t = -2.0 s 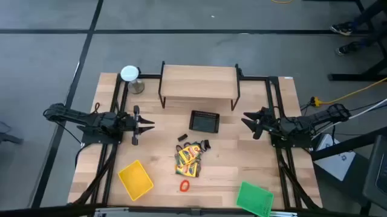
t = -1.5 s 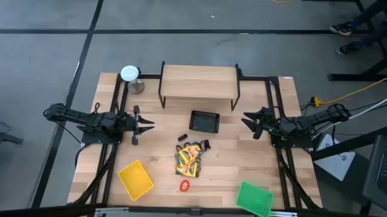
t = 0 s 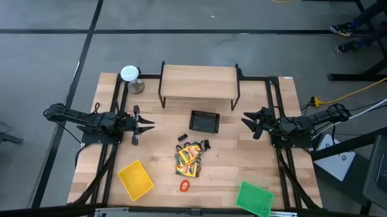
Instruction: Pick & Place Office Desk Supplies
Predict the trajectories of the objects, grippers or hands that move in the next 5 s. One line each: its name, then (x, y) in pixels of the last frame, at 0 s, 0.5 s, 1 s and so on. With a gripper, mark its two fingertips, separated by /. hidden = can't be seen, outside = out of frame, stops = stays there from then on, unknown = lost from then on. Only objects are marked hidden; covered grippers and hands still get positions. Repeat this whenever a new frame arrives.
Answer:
robot's left gripper: (156, 125)/(155, 128) (156, 125)/(155, 128) (156, 124)/(155, 128) (150, 113)/(150, 116) (140, 104)/(137, 105) (154, 100)/(153, 103) (165, 99)/(168, 106) (176, 124)/(175, 131) (184, 151)/(183, 158) (180, 162)/(178, 169) (174, 159)/(173, 165)
robot's right gripper: (242, 119)/(244, 113) (244, 112)/(247, 109) (246, 109)/(248, 108) (247, 107)/(247, 109) (252, 108)/(249, 107) (271, 95)/(265, 91) (258, 82)/(262, 74) (253, 75)/(260, 67) (262, 72)/(267, 62) (257, 76)/(261, 66) (247, 81)/(251, 71)

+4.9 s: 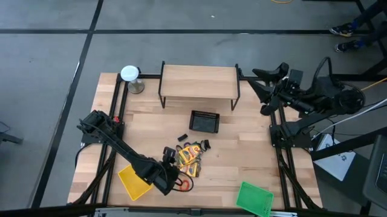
yellow crayon box: (189, 153) (189, 153) (189, 153) (190, 153) (190, 153) (193, 153) (194, 154) (195, 154) (198, 156) stops
robot's left gripper: (176, 161)/(174, 168) (176, 154)/(174, 161) (180, 151)/(178, 157) (177, 154)/(175, 160) (177, 154)/(175, 160) (179, 153)/(178, 157) (178, 155)/(178, 155) (179, 155)/(178, 157) (184, 155)/(182, 159) (181, 152)/(179, 156) (185, 157)/(183, 161)

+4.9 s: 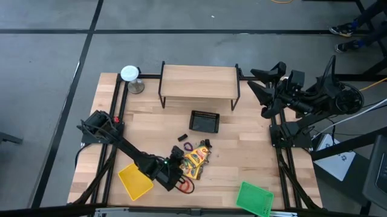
robot's left gripper: (185, 158)/(183, 162) (188, 150)/(187, 155) (184, 134)/(188, 139) (182, 136)/(186, 138) (177, 138)/(182, 140) (163, 133)/(167, 134) (158, 137)/(162, 138) stops
robot's right gripper: (248, 82)/(251, 71) (248, 83)/(250, 71) (230, 125)/(235, 120) (224, 148)/(228, 147) (221, 150)/(225, 150) (208, 154)/(213, 154) (203, 156)/(209, 156) (204, 151)/(210, 151) (203, 150)/(209, 151) (199, 152)/(204, 153) (199, 151)/(200, 151)

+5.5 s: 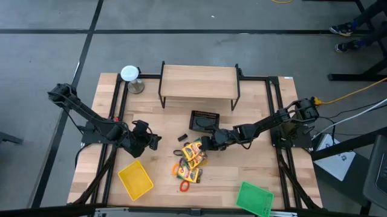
robot's left gripper: (158, 136)/(162, 137) (158, 136)/(162, 137) (158, 136)/(162, 137) (158, 136)/(162, 137) (158, 135)/(162, 137) (158, 135)/(162, 137) (158, 135)/(162, 136) (159, 135)/(162, 137) (159, 136)/(163, 138) (161, 140)/(164, 141) (164, 142)/(168, 143)
robot's right gripper: (199, 148)/(200, 148) (201, 151)/(203, 150) (202, 149)/(203, 149) (202, 148)/(202, 148) (201, 147)/(203, 147) (201, 144)/(202, 144) (200, 146)/(204, 145) (196, 143)/(201, 143) (199, 146)/(203, 146) (204, 158)/(209, 157) (203, 156)/(204, 156)

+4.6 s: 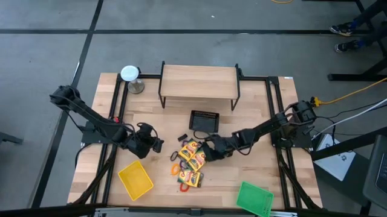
yellow crayon box: (198, 160) (195, 159) (201, 162) (207, 165) (226, 173) (252, 193) (276, 200) (268, 199) (261, 198) (257, 191) (254, 180)
green plastic basket: (255, 199) (255, 199) (255, 199) (255, 199) (255, 199) (255, 199) (255, 199) (255, 199) (255, 199) (254, 197) (253, 187)
robot's right gripper: (205, 159)/(209, 158) (202, 155)/(203, 155) (204, 164)/(205, 164) (217, 161)/(218, 161) (236, 172)/(237, 172) (261, 187)/(261, 186) (276, 189)/(276, 188) (265, 187)/(264, 186) (261, 190)/(261, 189) (255, 183)/(255, 182) (253, 171)/(253, 171)

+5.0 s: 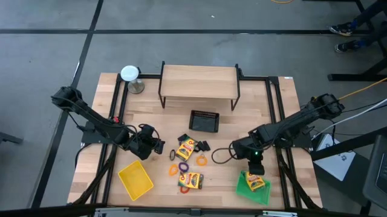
yellow crayon box: (254, 180) (251, 170) (248, 166) (245, 168) (245, 168) (245, 168) (245, 168) (245, 168) (245, 168) (245, 168) (247, 172)
green plastic basket: (253, 187) (249, 178) (248, 174) stops
robot's left gripper: (162, 140)/(165, 142) (161, 140)/(165, 142) (161, 140)/(165, 142) (161, 140)/(165, 141) (177, 137)/(179, 140) (201, 128)/(202, 132) (232, 147)/(232, 151) (237, 153)/(238, 157) (240, 155)/(241, 159) (238, 154)/(240, 157) (240, 158)/(241, 162)
robot's right gripper: (253, 171)/(253, 171) (251, 161)/(251, 160) (250, 163)/(250, 161) (255, 167)/(254, 161) (225, 157)/(226, 152) (243, 121)/(243, 117) (256, 118)/(259, 113) (256, 120)/(259, 114) stops

